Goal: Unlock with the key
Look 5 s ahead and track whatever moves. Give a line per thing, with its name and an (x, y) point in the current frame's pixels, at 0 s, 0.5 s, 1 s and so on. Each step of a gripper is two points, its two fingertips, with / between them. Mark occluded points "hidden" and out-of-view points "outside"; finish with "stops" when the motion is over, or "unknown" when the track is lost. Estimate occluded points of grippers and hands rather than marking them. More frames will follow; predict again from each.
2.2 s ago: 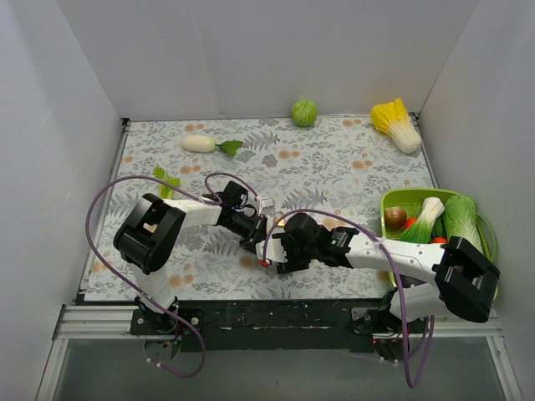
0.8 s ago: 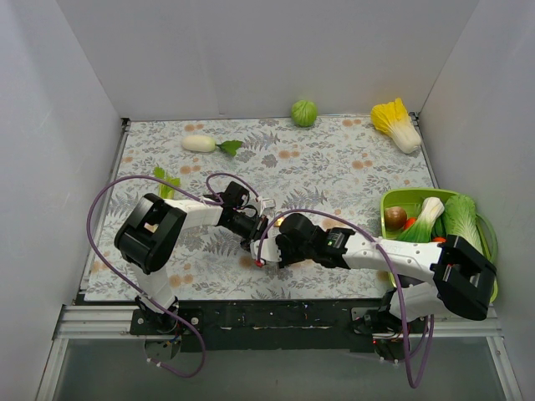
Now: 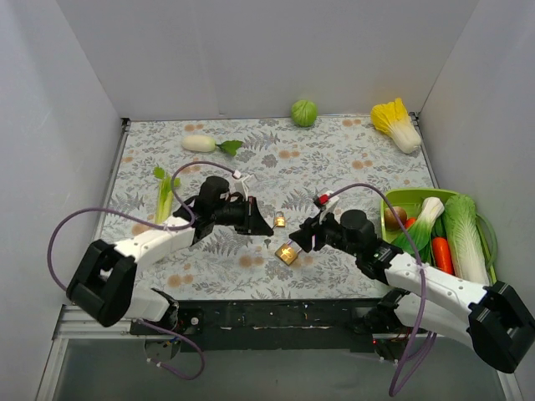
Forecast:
small keys on a ring: (268, 241) (275, 221) (279, 220) (281, 224) (283, 228) (285, 239) (294, 252) (298, 257) (297, 256) (292, 253) (290, 260)
robot's left gripper: (273, 232)/(274, 232) (275, 212)/(276, 211) (281, 212)/(282, 211) (281, 211)/(282, 210) (276, 209)/(290, 208) (278, 228)/(282, 231) (283, 251)/(279, 256) (286, 254)/(283, 256) (286, 260)/(285, 261) (289, 257)/(288, 258) (285, 272)/(285, 272)
robot's right gripper: (289, 235)/(298, 226) (275, 230)/(281, 220) (271, 230)/(278, 217) (275, 219)/(275, 219) (276, 218)/(276, 218) (285, 242)/(285, 242) (288, 250)/(288, 250) (290, 253)/(290, 253) (289, 253)/(289, 253) (296, 263)/(289, 246) (293, 260)/(290, 245)

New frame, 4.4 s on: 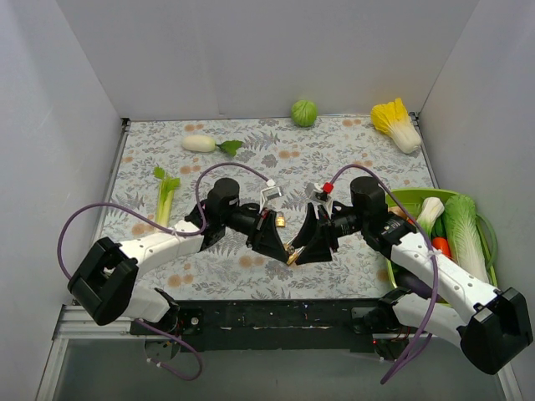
large brass padlock: (292, 250) (292, 250) (292, 250) (292, 250) (292, 250) (292, 250) (292, 250) (292, 250) (293, 248) (290, 227) (294, 215)
small keys on a ring: (292, 251) (290, 259) (288, 266) (290, 271) (293, 265) (303, 249) (324, 229) (333, 224) (334, 224) (329, 227) (308, 235)
robot's left gripper: (288, 259)/(288, 259) (286, 270)/(286, 271) (286, 272)/(286, 273) (286, 272)/(286, 273) (285, 274)/(286, 274) (278, 247)/(295, 259) (280, 242)/(301, 258) (279, 242)/(300, 260) (282, 245)/(295, 256) (286, 231)/(301, 229) (293, 218)/(303, 209)
robot's right gripper: (295, 261)/(290, 248) (293, 261)/(290, 245) (288, 263)/(287, 255) (287, 266)/(286, 262) (287, 265)/(287, 265) (299, 249)/(299, 249) (328, 221)/(328, 221) (336, 220)/(336, 220) (337, 219)/(337, 219) (335, 224)/(335, 224) (308, 238)/(308, 238)

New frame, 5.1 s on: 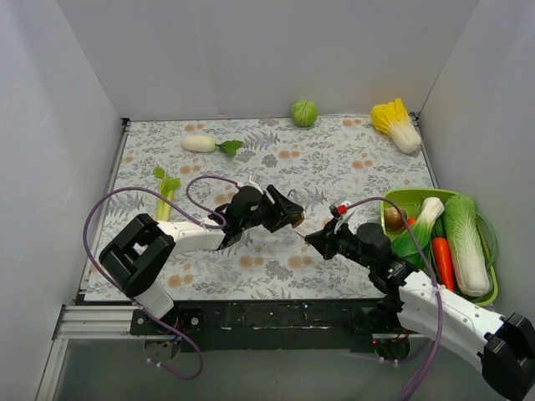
large brass padlock: (295, 212) (291, 209) (288, 207) (285, 205) (283, 204) (284, 203) (285, 204) (285, 204) (286, 209) (286, 210) (289, 206)
small keys on a ring: (302, 237) (300, 229) (297, 228) (294, 227) (293, 226) (293, 225) (294, 223) (293, 223) (292, 226) (295, 227) (298, 226)
robot's left gripper: (293, 218)/(302, 208) (288, 216)/(297, 206) (286, 216)/(294, 205) (283, 214)/(291, 204) (282, 212)/(290, 202) (282, 212)/(290, 202) (286, 213)/(293, 203) (286, 214)/(293, 205) (285, 218)/(293, 209) (286, 219)/(294, 210) (289, 214)/(297, 205)
robot's right gripper: (306, 236)/(306, 236) (304, 227)/(304, 227) (300, 225)/(300, 225) (296, 225)/(296, 225) (294, 222)/(294, 222) (295, 222)/(295, 222) (296, 218)/(296, 218) (295, 218)/(295, 218) (291, 225)/(296, 222) (295, 224)/(295, 224) (297, 219)/(297, 219)

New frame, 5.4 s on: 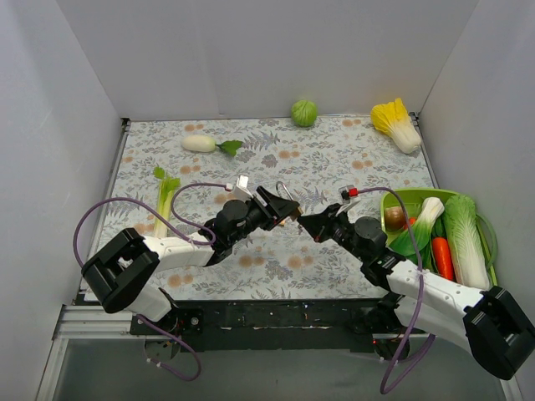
large brass padlock: (290, 202) (292, 200) (294, 198) (297, 198) (300, 197) (301, 203) (302, 206) (298, 208) stops
robot's left gripper: (291, 211)/(299, 203) (294, 208)/(301, 202) (296, 207)/(303, 202) (298, 207)/(305, 204) (299, 207)/(308, 202) (295, 212)/(307, 205) (301, 216)/(313, 209) (292, 217)/(305, 211) stops
robot's right gripper: (299, 217)/(299, 217) (301, 215)/(301, 215) (302, 215)/(302, 215) (304, 215)/(304, 215) (306, 215)/(306, 215) (298, 222)/(303, 219) (300, 221)/(309, 216) (302, 225)/(315, 218) (300, 227)/(309, 222) (298, 228)/(304, 225) (300, 230)/(303, 228)

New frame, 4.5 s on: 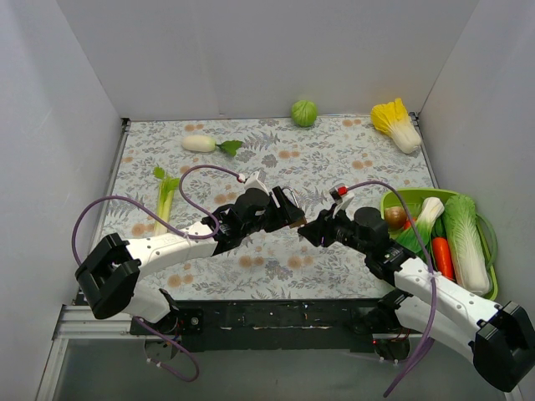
large brass padlock: (295, 209) (295, 209) (295, 209) (296, 206) (297, 205) (299, 203) (300, 203) (300, 202) (290, 204) (288, 216) (285, 239)
small keys on a ring: (300, 234) (299, 235) (299, 234) (300, 231) (302, 229) (304, 229) (305, 231) (306, 230) (302, 228) (295, 242) (287, 268)
robot's left gripper: (289, 217)/(302, 211) (289, 217)/(302, 211) (288, 217)/(302, 211) (290, 215)/(304, 210) (293, 213)/(306, 209) (296, 210)/(308, 209) (299, 210)/(310, 211) (300, 211)/(311, 213) (289, 210)/(299, 210) (289, 223)/(294, 228) (287, 242)/(286, 249)
robot's right gripper: (298, 229)/(304, 225) (300, 230)/(303, 228) (301, 228)/(301, 228) (302, 225)/(302, 225) (305, 222)/(305, 222) (306, 221)/(306, 221) (307, 223)/(307, 223) (309, 223)/(309, 223) (312, 224)/(319, 220) (311, 209)/(321, 197) (302, 211)/(306, 194)

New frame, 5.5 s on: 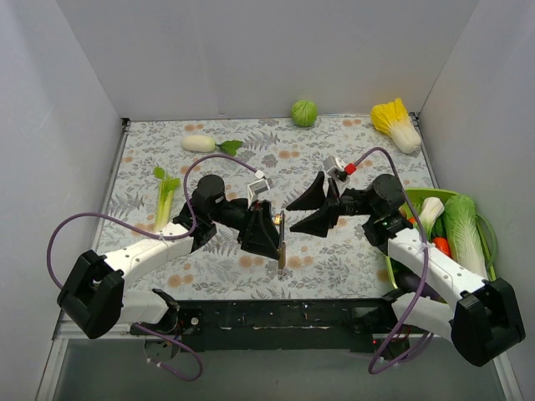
large brass padlock: (282, 243) (280, 245) (278, 247) (280, 247) (276, 228) (266, 221) (257, 218) (250, 203) (242, 187) stops
small keys on a ring: (281, 275) (279, 279) (276, 281) (281, 278) (272, 253) (262, 247) (253, 242) (245, 224) (239, 205) stops
robot's left gripper: (285, 249)/(280, 255) (283, 252)/(278, 259) (282, 253)/(278, 260) (281, 251)/(279, 258) (266, 233)/(277, 238) (252, 224)/(267, 227) (248, 226)/(263, 229) (241, 214)/(255, 212) (231, 194)/(246, 193) (221, 188)/(244, 188) (215, 171)/(242, 169)
robot's right gripper: (290, 227)/(286, 208) (284, 228)/(279, 212) (282, 222)/(280, 217) (281, 217)/(281, 217) (283, 204)/(283, 204) (283, 208)/(284, 206) (282, 214)/(294, 206) (290, 220)/(302, 213) (296, 225)/(309, 218) (301, 227)/(315, 220) (300, 230)/(313, 221)

